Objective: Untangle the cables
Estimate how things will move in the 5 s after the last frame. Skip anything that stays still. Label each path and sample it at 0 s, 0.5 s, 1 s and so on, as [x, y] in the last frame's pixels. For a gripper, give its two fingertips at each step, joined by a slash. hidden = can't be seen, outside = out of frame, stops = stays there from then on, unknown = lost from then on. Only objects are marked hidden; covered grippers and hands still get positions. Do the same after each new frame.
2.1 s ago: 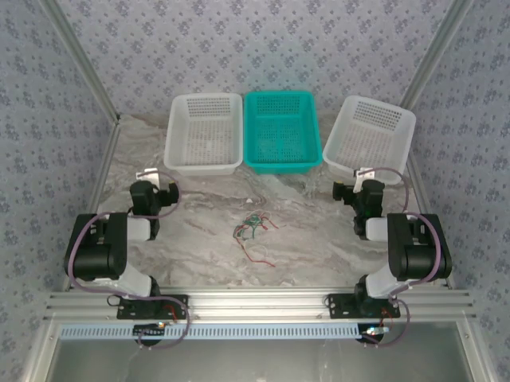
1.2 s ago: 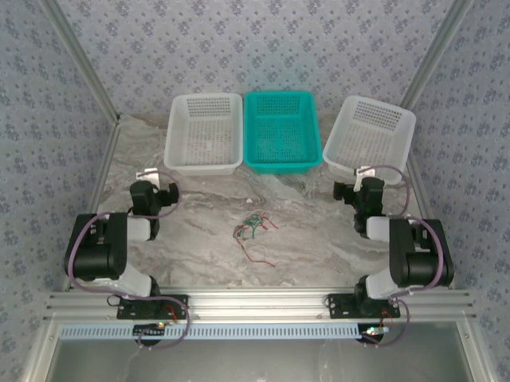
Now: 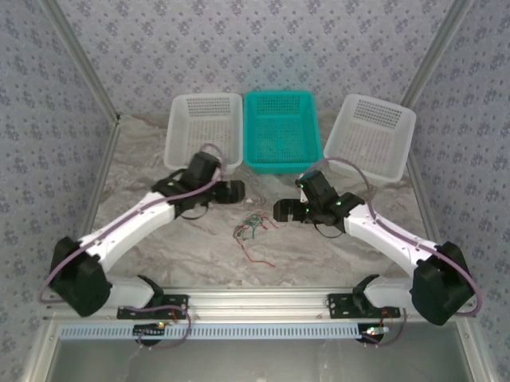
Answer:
green cable: [252, 223] [252, 223] [258, 227] [262, 217] [261, 201] [251, 186] [235, 187] [230, 198] [244, 199] [243, 187] [229, 185]
green cable: [248, 228] [248, 228] [256, 231] [260, 223] [260, 209] [255, 197] [250, 197] [230, 204] [244, 205] [245, 195] [240, 196]
red cable: [249, 248] [249, 248] [258, 253] [260, 245] [260, 229] [257, 208] [268, 202] [258, 207] [267, 199] [275, 200] [274, 203]
red cable: [258, 224] [258, 224] [267, 228] [269, 220] [264, 209] [255, 194] [245, 188] [235, 191] [248, 197] [246, 193] [242, 189]
white cable: [253, 234] [253, 234] [257, 236] [261, 225] [261, 212] [256, 197] [251, 195] [242, 197] [254, 199] [251, 196] [245, 196]
robot's left gripper: [218, 191]/[240, 190] [258, 222]/[267, 224] [265, 221]/[266, 221] [267, 206]/[267, 206] [269, 190]/[269, 190] [242, 171]/[243, 170] [203, 165]/[203, 165] [225, 181]/[226, 181] [241, 184]/[242, 184] [247, 173]/[248, 173] [220, 163]/[220, 163]
robot's right gripper: [278, 213]/[304, 214] [299, 213]/[325, 220] [289, 214]/[315, 215] [264, 239]/[282, 220] [254, 216]/[274, 205] [270, 216]/[272, 215] [292, 214]/[293, 213] [275, 221]/[290, 211] [254, 222]/[268, 206] [230, 205]/[247, 194] [252, 203]/[252, 203]

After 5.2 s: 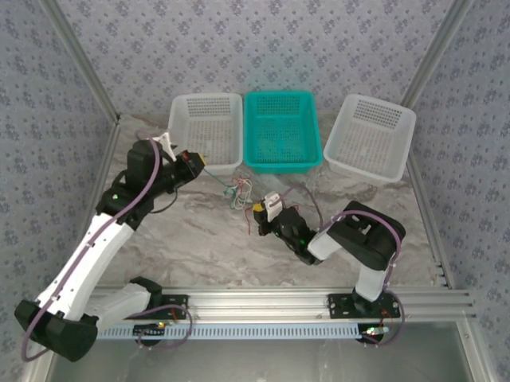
green cable: [223, 184] [206, 178] [206, 180] [229, 203] [230, 206] [230, 208] [225, 204] [219, 200] [236, 195] [255, 190] [255, 189]
green cable: [238, 196] [245, 197] [254, 196] [254, 218] [236, 229] [222, 237] [223, 237] [223, 237] [234, 231] [244, 224] [243, 223]
red cable: [273, 204] [268, 202] [267, 201] [266, 203] [267, 205] [267, 206] [267, 207] [267, 207] [276, 208] [285, 208] [285, 207]
red cable: [241, 188] [229, 193] [234, 194] [232, 214] [231, 216] [231, 218] [231, 217] [231, 216] [241, 213] [252, 210] [252, 209]
white cable: [242, 197] [237, 197] [241, 200] [242, 211] [241, 212] [241, 212] [241, 212] [241, 211] [251, 210] [261, 208] [261, 207]
robot's left gripper: [202, 159]/[202, 159] [167, 153]/[168, 152] [158, 160]/[159, 160] [216, 178]/[217, 178] [214, 187]/[215, 187] [215, 187]/[215, 187] [215, 187]/[215, 187] [208, 188]/[209, 188] [164, 175]/[164, 175] [197, 177]/[203, 175] [243, 188]/[253, 188]
robot's right gripper: [255, 207]/[256, 207] [275, 210]/[276, 209] [290, 204]/[291, 204] [274, 225]/[285, 217] [247, 212]/[264, 196] [242, 213]/[250, 207] [232, 218]/[241, 210] [232, 211]/[235, 209] [249, 205]/[249, 205] [263, 206]/[264, 206] [258, 199]/[259, 199]

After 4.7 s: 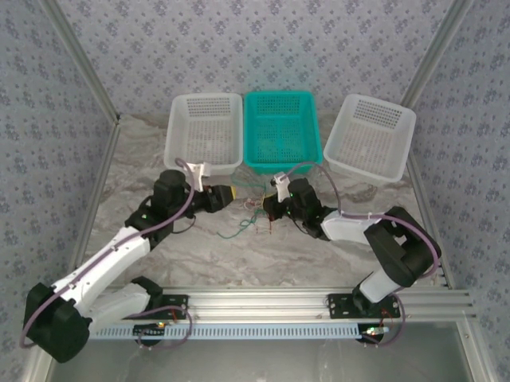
green cable: [254, 189] [256, 189] [251, 190] [247, 190] [234, 185] [201, 181] [207, 156] [208, 140] [206, 135] [203, 133] [200, 131]
green cable: [245, 223] [241, 224] [244, 220] [246, 216] [259, 201] [249, 208] stops
red cable: [253, 209] [251, 208] [254, 207] [257, 205] [264, 200] [251, 197] stops
white cable: [261, 208] [261, 207] [261, 204] [261, 201] [263, 195] [257, 199] stops
robot's left gripper: [227, 191]/[235, 190] [246, 183]/[256, 182] [246, 171]/[247, 171] [218, 167]/[219, 167] [196, 173]/[196, 173] [153, 154]/[154, 154] [174, 144]/[175, 143] [179, 92]/[179, 92] [184, 95]/[204, 88] [183, 127]/[204, 125] [194, 190]/[215, 190]
robot's right gripper: [262, 200]/[263, 200] [257, 200]/[258, 200] [258, 198]/[259, 197] [265, 195]/[266, 195] [274, 187]/[274, 187] [313, 204]/[314, 204] [285, 187]/[302, 183] [283, 184]/[302, 180] [283, 188]/[303, 184] [258, 192]/[273, 187] [242, 201]/[252, 198]

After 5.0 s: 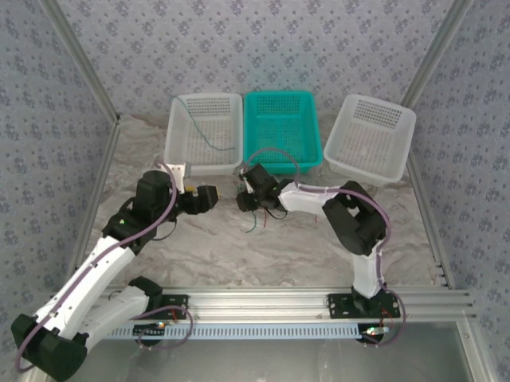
green cable: [249, 208] [257, 213] [257, 201] [255, 205] [256, 205] [253, 202] [245, 193] [241, 190] [243, 198] [245, 200] [251, 194]
red cable: [253, 197] [259, 200] [263, 201] [263, 202] [263, 202] [262, 203] [261, 206] [259, 207] [255, 204] stops
robot's left gripper: [194, 190]/[215, 190] [195, 194]/[217, 190] [226, 181]/[232, 178] [231, 184]/[239, 180] [238, 186]/[248, 183] [242, 182]/[243, 182] [225, 174]/[226, 174] [225, 176]/[226, 176] [232, 187]/[233, 187] [238, 193]/[239, 193] [226, 177]/[236, 183]
robot's right gripper: [242, 202]/[252, 198] [251, 206]/[253, 206] [248, 194]/[249, 193] [247, 201]/[248, 200] [248, 200]/[249, 198] [249, 200]/[251, 198] [271, 207]/[275, 204] [274, 204]/[287, 196] [260, 202]/[266, 191] [258, 206]/[260, 200] [267, 185]/[268, 184]

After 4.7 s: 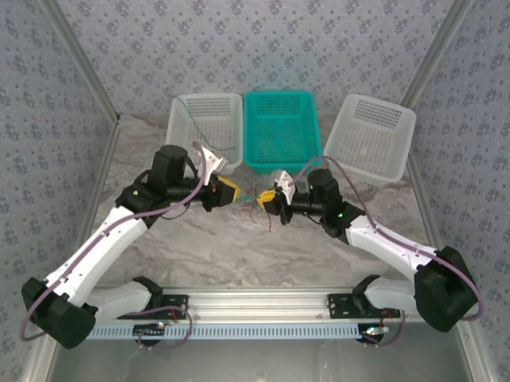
green cable: [247, 199] [254, 191] [261, 183] [262, 178] [261, 174] [267, 166] [269, 166] [253, 150] [237, 134] [221, 118] [220, 116]
robot's left gripper: [236, 188]/[239, 191] [239, 177]/[247, 181] [258, 173]/[265, 175] [262, 164]/[267, 167] [255, 156]/[261, 158] [255, 162]/[255, 162] [211, 161]/[211, 161] [176, 157]/[176, 157] [148, 155]/[150, 154] [158, 168]/[177, 165] [156, 169]/[181, 171]
robot's right gripper: [258, 201]/[258, 200] [269, 175]/[269, 174] [269, 170]/[270, 170] [266, 168]/[267, 168] [261, 170]/[261, 170] [280, 165]/[280, 166] [324, 168]/[325, 168] [305, 167]/[306, 167] [301, 163]/[302, 163] [282, 133]/[283, 133] [257, 123]/[258, 123]

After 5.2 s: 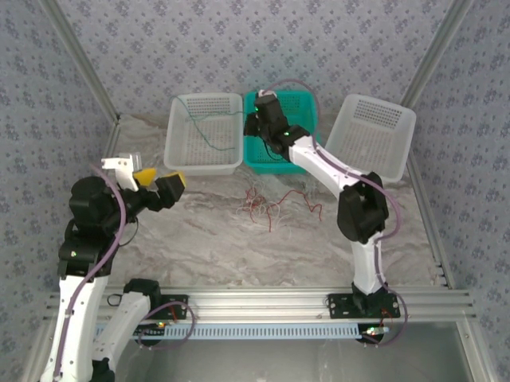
green cable: [216, 115] [209, 126] [206, 133] stops
red cable: [294, 203] [294, 203] [294, 203] [294, 203] [294, 203] [294, 203] [293, 203] [292, 203] [290, 203] [285, 205] [280, 207]
red cable: [255, 203] [255, 203] [255, 203] [255, 203] [255, 203] [255, 203] [260, 201] [267, 198] [275, 195] [274, 199] [273, 204]
white cable: [259, 203] [259, 203] [259, 203] [259, 203] [259, 203] [260, 203] [265, 199] [273, 193] [281, 186] [288, 182] [294, 177]
robot's left gripper: [156, 171]/[181, 173] [157, 172]/[182, 174] [162, 174]/[186, 173] [224, 191]/[246, 194] [245, 197]/[266, 201] [237, 194]/[259, 199] [237, 194]/[259, 199] [235, 183]/[257, 194] [266, 177]/[281, 196] [286, 176]/[290, 181] [274, 190]/[276, 192]
robot's right gripper: [252, 119]/[253, 119] [237, 126]/[240, 126] [222, 125]/[235, 124] [289, 157]/[304, 156] [285, 208]/[299, 208] [272, 208]/[278, 207] [273, 197]/[274, 197] [277, 172]/[277, 172] [279, 160]/[279, 160] [281, 158]/[282, 158] [308, 146]/[308, 146]

